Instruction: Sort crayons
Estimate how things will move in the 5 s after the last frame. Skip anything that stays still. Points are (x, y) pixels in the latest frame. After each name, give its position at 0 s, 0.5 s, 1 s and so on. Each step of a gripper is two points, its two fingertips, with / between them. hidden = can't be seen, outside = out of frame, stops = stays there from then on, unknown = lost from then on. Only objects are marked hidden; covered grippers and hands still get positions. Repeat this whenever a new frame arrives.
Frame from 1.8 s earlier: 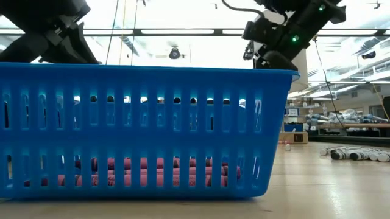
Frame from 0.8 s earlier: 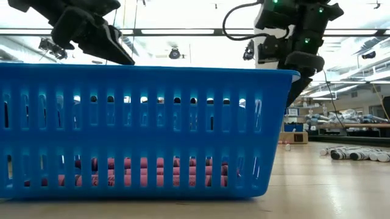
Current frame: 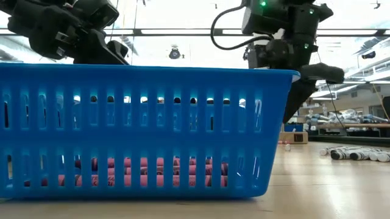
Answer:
white crayon: (288, 147) (288, 147) (287, 147) (286, 147) hidden hidden (173, 63) (168, 62) (166, 63) (160, 62) (137, 45)
robot's left gripper: (136, 74)/(131, 73) (122, 65)/(114, 63) (111, 46)/(103, 42) (109, 42)/(101, 37) (107, 47)/(99, 41) (135, 55)/(129, 53) (156, 46)/(156, 43) (159, 44)/(158, 39) (159, 43)/(159, 42) (156, 45)/(156, 44) (133, 20)/(132, 19)
robot's right gripper: (283, 122)/(276, 120) (296, 135)/(284, 134) (294, 145)/(283, 144) (288, 149)/(287, 149) (256, 131)/(254, 130) (203, 82)/(202, 82) (174, 62)/(174, 62) (164, 54)/(164, 54) (162, 53)/(162, 53) (186, 58)/(185, 59) (227, 63)/(227, 62)

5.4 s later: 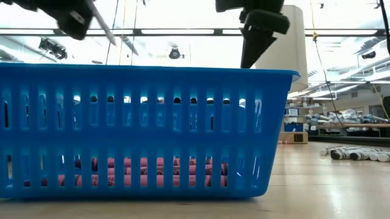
robot's left gripper: outside outside outside outside outside (64, 48)/(52, 44) (114, 56)/(109, 59) (119, 78)/(114, 83) (115, 75)/(109, 79) stops
robot's right gripper: (245, 70)/(245, 68) (246, 58)/(246, 55) (240, 56)/(239, 54) (239, 56)/(238, 53) (239, 58)/(238, 55) (270, 104)/(267, 100) (272, 125)/(271, 122) (257, 135)/(257, 134) (261, 143)/(261, 142) (260, 142)/(260, 142) (251, 136)/(250, 136)

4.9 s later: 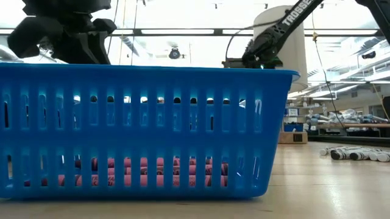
robot's left gripper: (113, 75)/(106, 78) (111, 74)/(103, 77) (98, 79)/(89, 82) (96, 65)/(88, 68) (96, 65)/(88, 68) (97, 65)/(88, 67) (101, 63)/(93, 66) (104, 64)/(96, 68) (110, 62)/(102, 66) (114, 54)/(108, 55) (122, 57)/(117, 56)
robot's right gripper: (256, 140)/(256, 140) (223, 110)/(223, 110) (178, 67)/(178, 67) (156, 44)/(156, 45) (143, 84)/(143, 84) (151, 100)/(150, 100) (155, 91)/(155, 90) (181, 86)/(181, 84) (225, 99)/(224, 98) (261, 100)/(258, 99) (342, 111)/(338, 111)

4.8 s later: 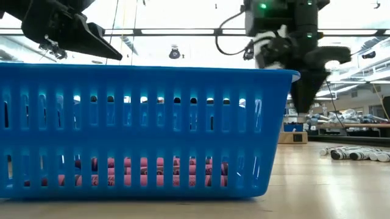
pink crayon: hidden hidden hidden hidden hidden hidden (338, 90) (230, 46) (168, 60) (165, 161) (165, 161)
robot's left gripper: (121, 57)/(116, 55) (124, 53)/(119, 52) (126, 50)/(121, 49) (126, 49)/(121, 48) (126, 50)/(121, 49) (126, 50)/(121, 49) (124, 35)/(113, 29) (121, 42)/(110, 33) (124, 43)/(115, 34) (118, 47)/(109, 38) (122, 45)/(114, 38)
robot's right gripper: (304, 112)/(298, 112) outside outside outside outside outside (327, 91)/(324, 91) (228, 32)/(226, 34) (163, 39)/(162, 42) (173, 72)/(166, 80) (218, 68)/(211, 71)

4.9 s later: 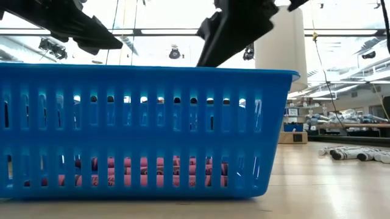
robot's left gripper: (121, 44)/(113, 37) (129, 50)/(123, 44) (132, 51)/(127, 47) (132, 50)/(127, 47) (132, 51)/(127, 47) (130, 53)/(125, 50) (130, 53)/(125, 50) (129, 56)/(123, 53) (127, 55)/(121, 52) (126, 57)/(120, 54) (126, 57)/(119, 55)
robot's right gripper: (207, 67)/(199, 71) (265, 102)/(256, 101) (336, 127)/(323, 124) outside/(383, 130) outside outside outside outside outside (387, 130)/(387, 130) (362, 111)/(362, 111)

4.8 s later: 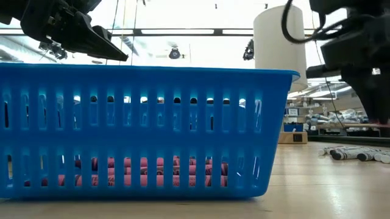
red crayon: (381, 123) (327, 95) (280, 67) (243, 45) (212, 42) (188, 40) (174, 40) (143, 46) (143, 52) (155, 64) (162, 52)
robot's left gripper: (126, 57)/(119, 55) (126, 58)/(119, 55) (124, 61)/(118, 58) (126, 56)/(121, 52) (127, 56)/(121, 51) (138, 21)/(133, 11) (136, 19)/(130, 7) (138, 33)/(132, 24) (144, 48)/(138, 42) (141, 52)/(136, 47) (134, 45)/(129, 38)
robot's right gripper: (380, 123)/(380, 123) (307, 83)/(305, 83) (272, 47)/(270, 48) (245, 40)/(243, 41) (228, 34)/(226, 35) (188, 22)/(187, 22) (188, 26)/(188, 27) (145, 39)/(144, 39) (144, 40)/(144, 40) (148, 50)/(147, 50) (163, 39)/(163, 39)

